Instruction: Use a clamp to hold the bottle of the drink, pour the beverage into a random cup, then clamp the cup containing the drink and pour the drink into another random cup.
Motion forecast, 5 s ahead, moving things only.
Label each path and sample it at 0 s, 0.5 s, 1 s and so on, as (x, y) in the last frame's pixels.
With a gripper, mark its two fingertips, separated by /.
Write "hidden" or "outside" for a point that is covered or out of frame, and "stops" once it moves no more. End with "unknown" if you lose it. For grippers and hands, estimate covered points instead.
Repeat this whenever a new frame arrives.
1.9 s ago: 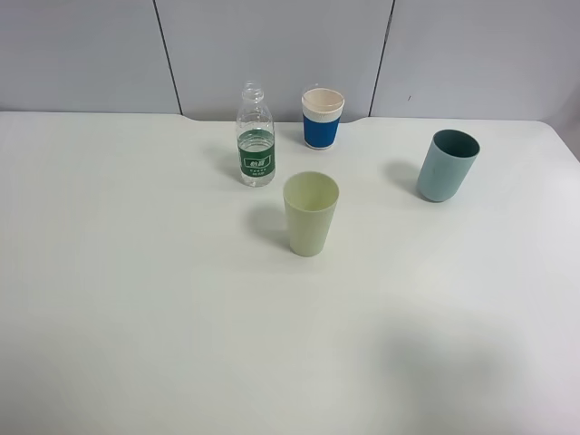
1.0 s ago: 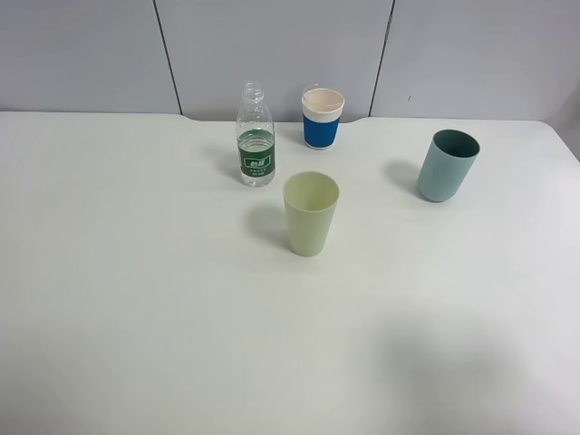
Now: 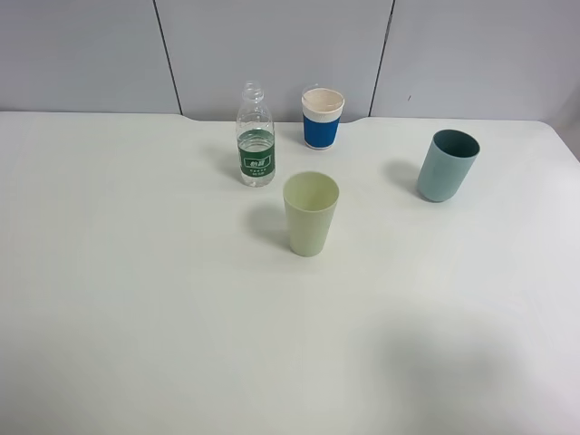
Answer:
black robot gripper: outside outside outside outside outside (22, 188)/(3, 176) (87, 211)/(22, 185) (132, 208)/(68, 179) (160, 200)/(99, 172) (189, 189)/(130, 163) (218, 190)/(163, 164)

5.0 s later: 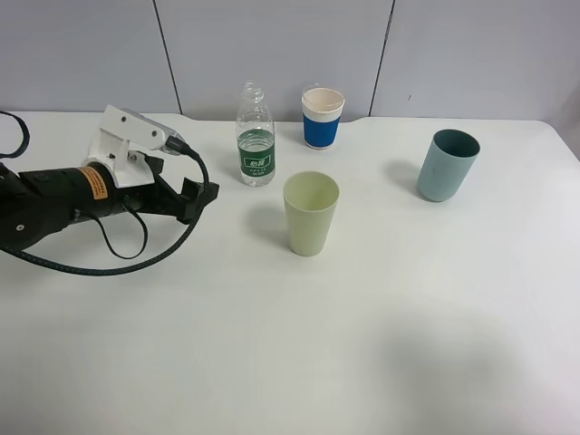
clear water bottle with green label: (256, 140) (256, 140) (256, 140) (256, 140) (256, 140) (256, 140) (256, 140) (256, 140) (257, 140) (254, 126) (250, 110)
black robot gripper: (218, 190)/(163, 164) (227, 195)/(174, 169) (238, 189)/(187, 163) (250, 183)/(200, 157) (261, 168)/(213, 145) (279, 162)/(230, 139) (289, 159)/(240, 137) (292, 155)/(243, 135) (284, 150)/(249, 137) (279, 137)/(246, 124) (274, 123)/(241, 107)

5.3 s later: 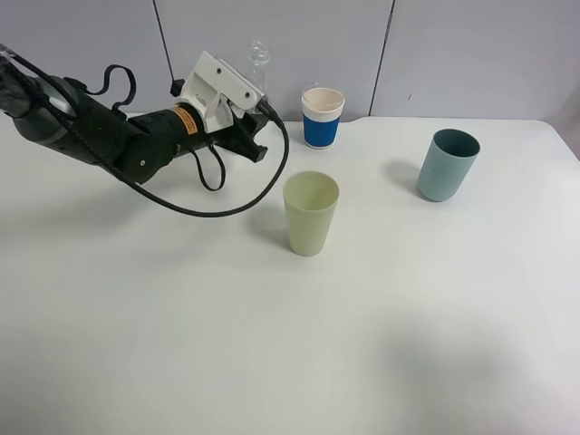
clear water bottle with green label: (247, 101) (236, 113) (225, 124) (223, 133) (228, 141) (224, 139) (228, 133) (232, 130) (236, 128) (239, 125) (241, 121)
black robot gripper: (272, 115)/(238, 98) (256, 129)/(228, 106) (241, 142)/(217, 114) (234, 151)/(217, 119) (232, 157)/(223, 122) (225, 155)/(219, 119) (227, 148)/(227, 112) (230, 144)/(233, 108) (233, 140)/(239, 105) (236, 137)/(245, 101) (237, 131)/(246, 94)

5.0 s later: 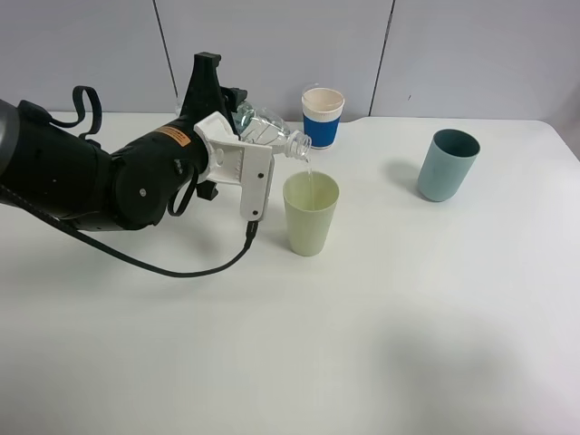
clear water bottle with green label: (241, 121) (241, 121) (240, 121) (238, 122) (236, 123) (235, 123) (234, 122) (232, 119) (231, 118) stops
black robot gripper: (237, 131)/(246, 94) (237, 131)/(247, 93) (236, 130)/(246, 93) (233, 130)/(244, 94) (231, 130)/(242, 95) (230, 130)/(243, 95) (229, 129)/(243, 94) (226, 127)/(241, 91) (225, 125)/(241, 90) (223, 123)/(241, 88) (222, 121)/(241, 87)

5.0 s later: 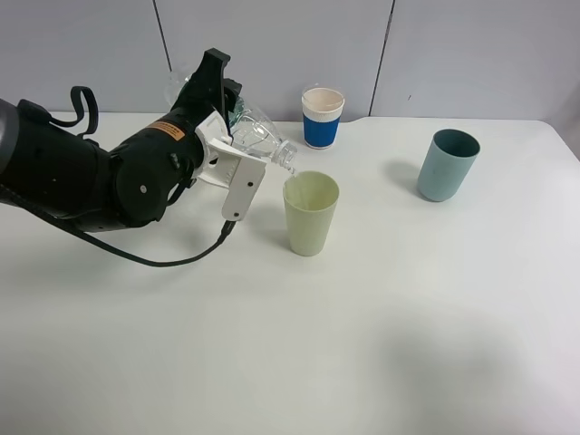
clear water bottle with green label: (228, 115) (234, 110) (241, 107) (248, 104) (246, 104) (235, 106) (215, 96) (177, 79) (158, 107) (139, 137) (140, 146)
black robot gripper: (222, 121)/(241, 87) (229, 114)/(250, 82) (236, 111)/(261, 79) (242, 106)/(268, 76) (245, 111)/(259, 78) (246, 122)/(234, 87) (234, 118)/(205, 92) (206, 106)/(166, 90) (187, 126)/(149, 112) (169, 147)/(134, 135) (170, 156)/(136, 144)

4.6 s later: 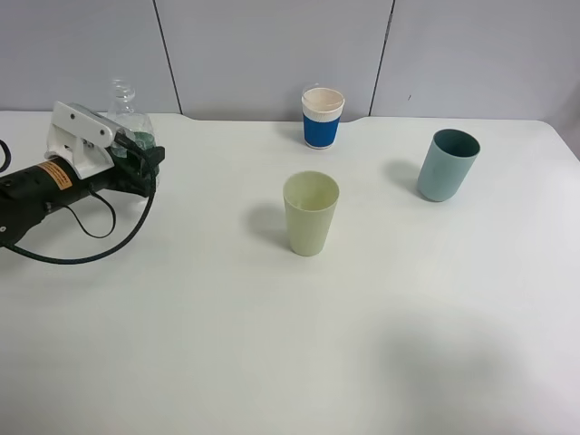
clear water bottle with green label: (133, 145) (142, 147) (151, 149) (155, 150) (152, 154) stops
black robot gripper: (164, 153)/(130, 141) (172, 157)/(138, 145) (180, 161)/(146, 149) (184, 164)/(150, 151) (190, 168)/(145, 149) (176, 165)/(120, 141) (145, 155)/(83, 131) (89, 110)/(17, 87) outside outside outside

